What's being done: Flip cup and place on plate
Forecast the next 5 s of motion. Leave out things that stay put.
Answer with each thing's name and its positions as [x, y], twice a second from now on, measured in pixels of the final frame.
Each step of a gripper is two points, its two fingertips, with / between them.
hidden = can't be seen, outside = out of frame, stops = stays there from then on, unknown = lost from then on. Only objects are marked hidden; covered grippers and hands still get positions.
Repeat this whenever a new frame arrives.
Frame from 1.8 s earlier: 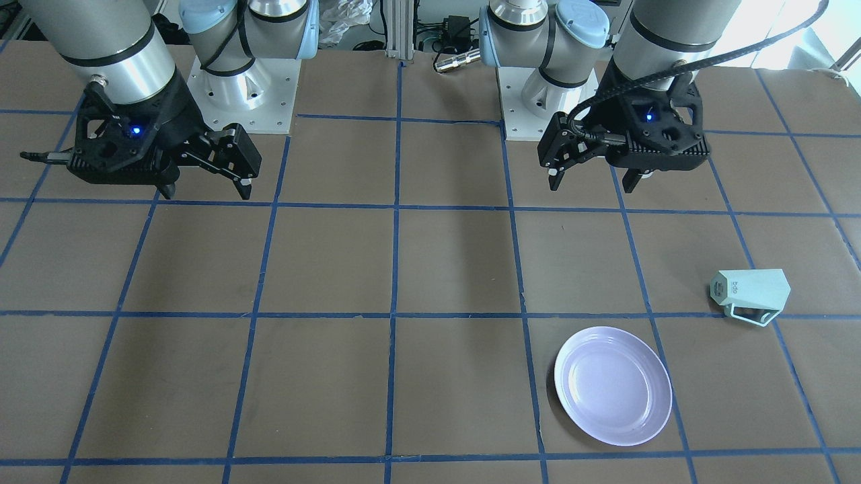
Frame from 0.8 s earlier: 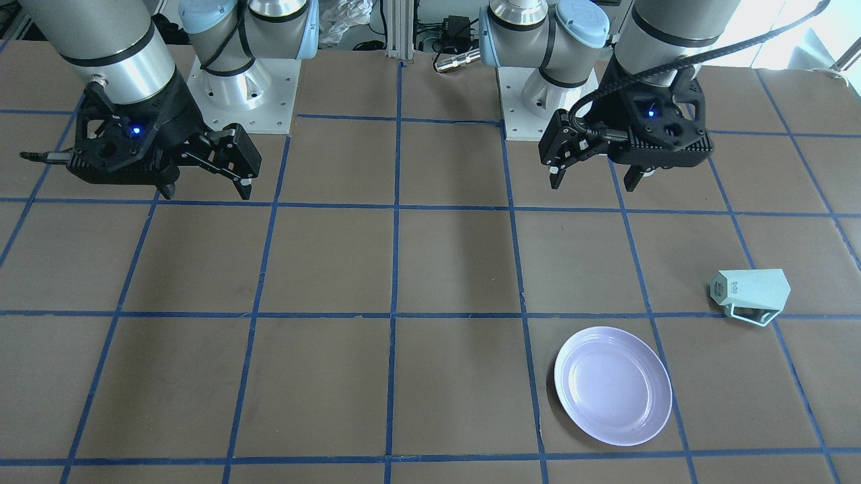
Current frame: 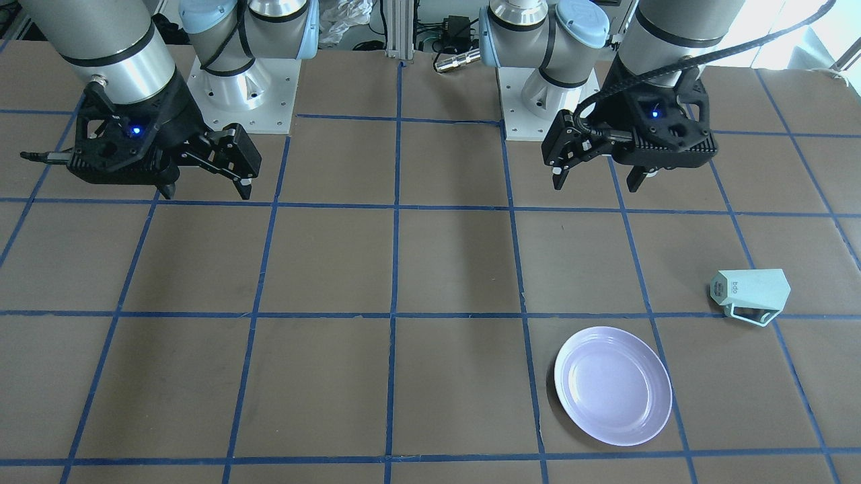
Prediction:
robot's left gripper: [627, 189]/[559, 187] [706, 204]/[641, 202] [788, 218]/[730, 212] [835, 239]/[782, 229] [852, 260]/[808, 249] [859, 279]/[823, 267] [833, 279]/[813, 263] [800, 279]/[797, 261] [776, 281]/[780, 263] [767, 283]/[771, 269] [764, 279]/[765, 277]

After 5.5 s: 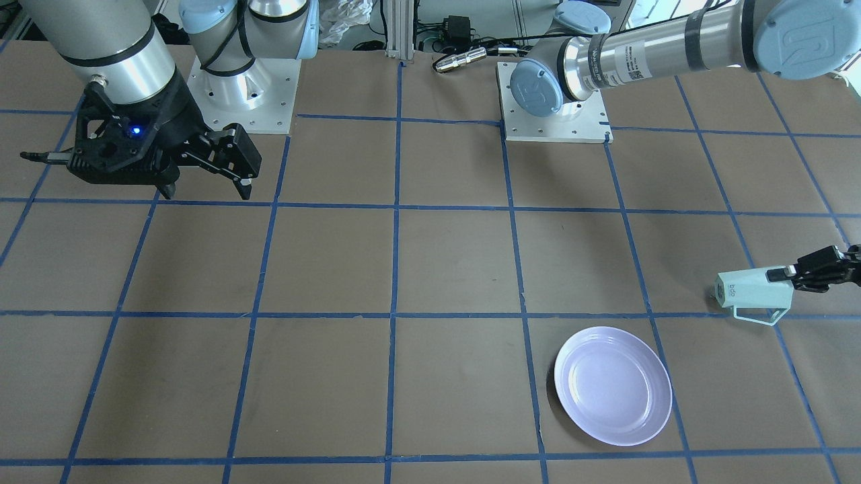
mint green faceted cup: [755, 293] [760, 280] [764, 267] [761, 260] [725, 277] [690, 293] [657, 311] [646, 342] [637, 369] [630, 369] [624, 370]
robot's left gripper: [767, 278]/[768, 276] [783, 269]/[783, 268] [790, 253]/[790, 252] [768, 234]/[767, 232] [700, 225]/[698, 224] [652, 256]/[650, 256] [637, 295]/[635, 295] [628, 325]/[626, 326] [612, 352]/[610, 352] [605, 357]/[603, 357] [601, 358]/[598, 357]

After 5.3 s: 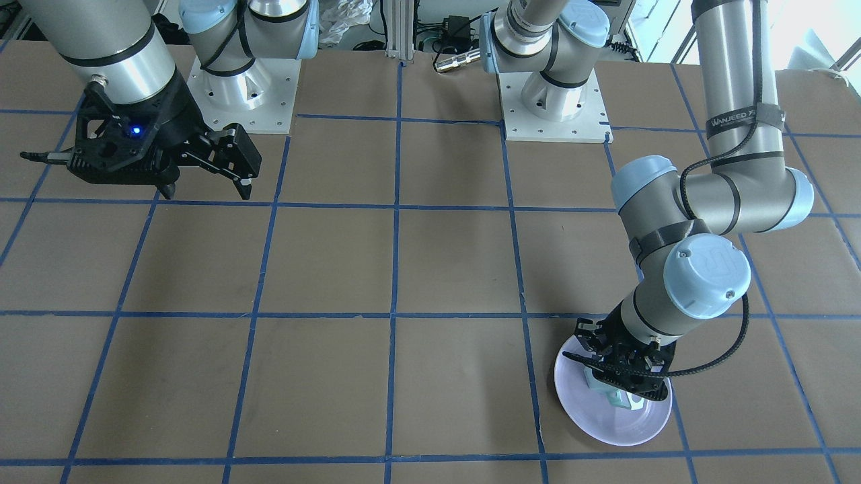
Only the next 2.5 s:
robot's left gripper: [601, 359]/[595, 357] [623, 360]/[584, 346] [631, 309]/[571, 294] [608, 228]/[546, 224] [603, 167]/[541, 171] [605, 149]/[540, 152]

